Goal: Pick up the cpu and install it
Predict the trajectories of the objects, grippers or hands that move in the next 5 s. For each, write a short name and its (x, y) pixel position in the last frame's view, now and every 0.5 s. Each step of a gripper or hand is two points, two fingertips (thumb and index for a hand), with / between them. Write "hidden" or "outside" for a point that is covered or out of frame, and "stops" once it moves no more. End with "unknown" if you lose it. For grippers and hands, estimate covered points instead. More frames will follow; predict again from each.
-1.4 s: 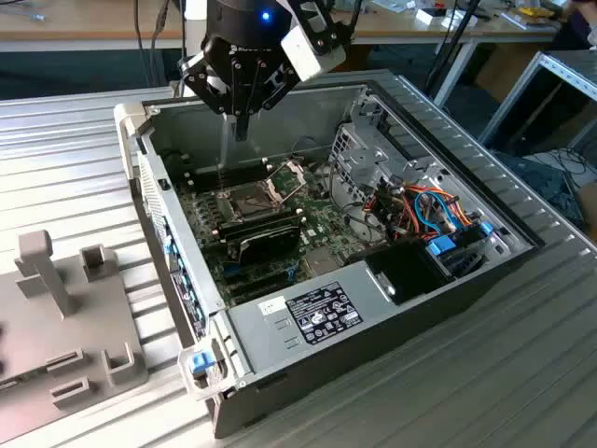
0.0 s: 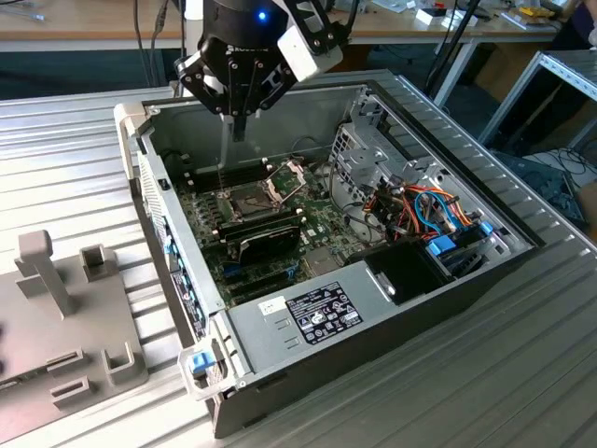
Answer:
gripper: (235, 136)/(235, 136) (232, 137)/(231, 137) (231, 137)/(231, 137) (230, 137)/(230, 137) (229, 137)/(229, 137) (229, 137)/(228, 137) (228, 138)/(227, 138) (225, 138)/(224, 138) (219, 139)/(219, 139) stops

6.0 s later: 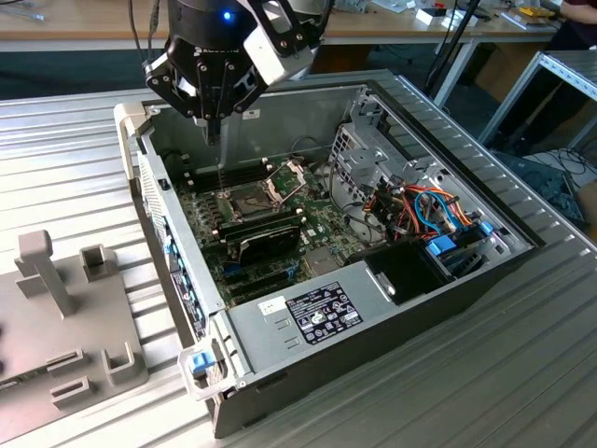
white-gloved human hand: outside outside (590, 39)/(595, 45) (589, 37)/(594, 42) (589, 35)/(594, 41) (589, 35)/(594, 40) (589, 34)/(594, 40) (589, 32)/(594, 38) (571, 36)/(577, 44) (561, 38)/(566, 47) outside
gripper: (212, 140)/(211, 140) (210, 141)/(209, 141) (210, 141)/(209, 141) (208, 141)/(208, 141) (205, 142)/(204, 142) (204, 142)/(203, 142) (204, 142)/(203, 142) (194, 144)/(194, 144) (175, 147)/(174, 147) (170, 148)/(169, 148) (166, 149)/(165, 149)

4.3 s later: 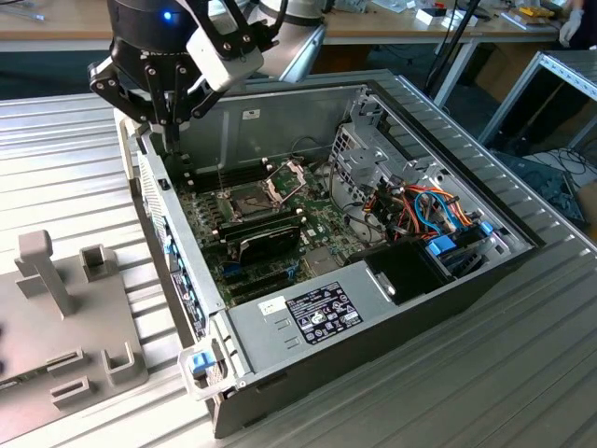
gripper: (172, 148)/(171, 148) (168, 148)/(167, 148) (165, 149)/(164, 149) (164, 149)/(163, 149) (161, 149)/(161, 149) (161, 149)/(160, 149) (161, 149)/(160, 149) (154, 151)/(154, 151) (145, 152)/(145, 152) (136, 154)/(136, 154) (129, 155)/(128, 155)

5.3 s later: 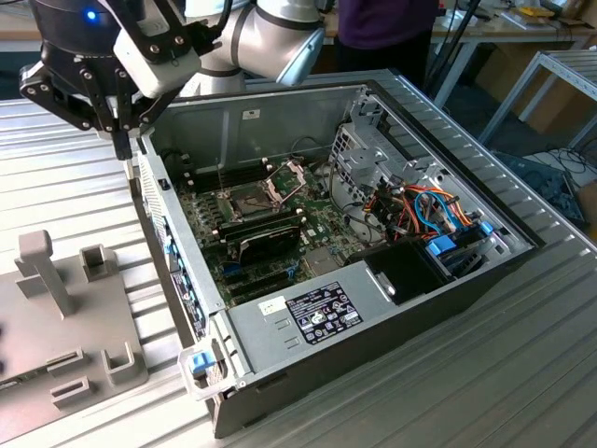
white-gloved human hand: outside outside outside outside outside outside outside (441, 7)/(441, 18) (448, 11)/(453, 21) (442, 12)/(449, 23) (446, 17)/(451, 28)
gripper: (124, 156)/(124, 156) (114, 157)/(113, 157) (102, 159)/(101, 159) (88, 161)/(87, 162) (73, 164)/(72, 164) (57, 166)/(56, 166) (43, 168)/(42, 168) (28, 171)/(27, 171) (8, 174)/(7, 174) outside outside

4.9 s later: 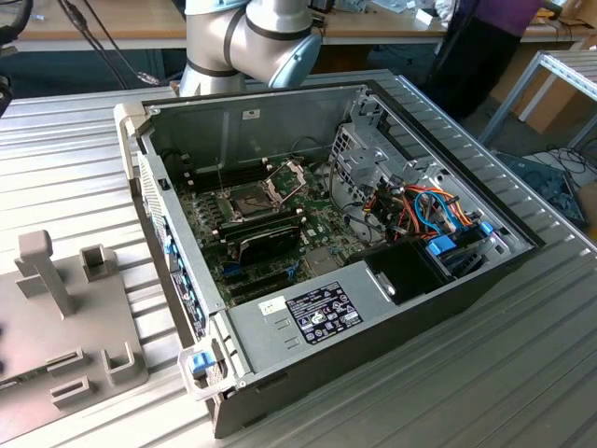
white-gloved human hand: (438, 14)/(444, 25) (476, 29)/(481, 41) (516, 33)/(522, 45) (559, 30)/(565, 42) outside outside outside (590, 47)/(595, 50) outside outside outside

